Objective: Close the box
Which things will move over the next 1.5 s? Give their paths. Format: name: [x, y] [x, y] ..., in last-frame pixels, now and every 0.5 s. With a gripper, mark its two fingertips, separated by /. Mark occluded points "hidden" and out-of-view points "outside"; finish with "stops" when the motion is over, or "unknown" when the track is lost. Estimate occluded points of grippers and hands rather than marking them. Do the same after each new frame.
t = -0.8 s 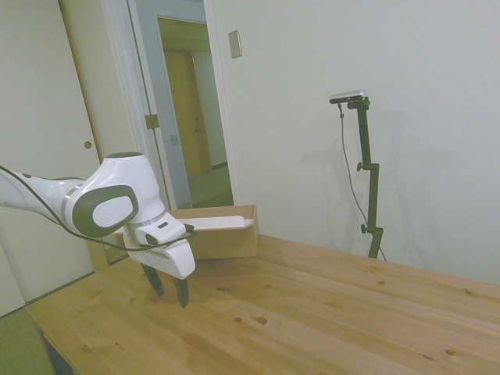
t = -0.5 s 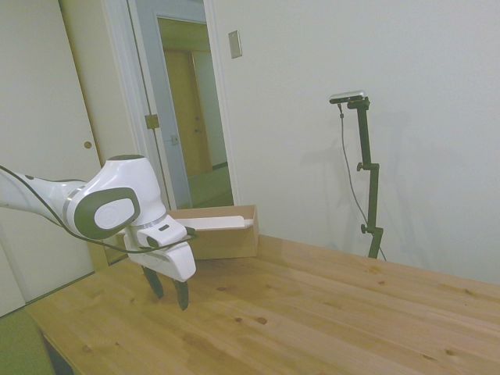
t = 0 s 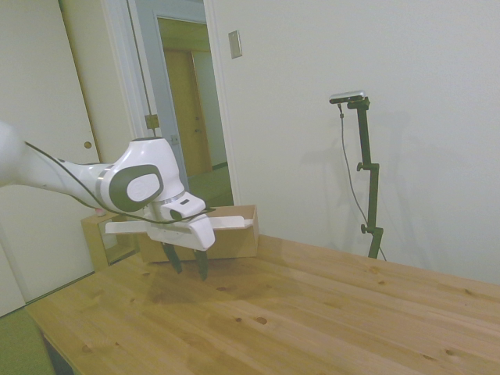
brown cardboard box: [194, 234] [191, 227] [192, 220] [197, 224]
gripper: [203, 276]/[180, 269] [224, 236]/[201, 237] [230, 199]/[208, 203] [234, 188]/[214, 193]

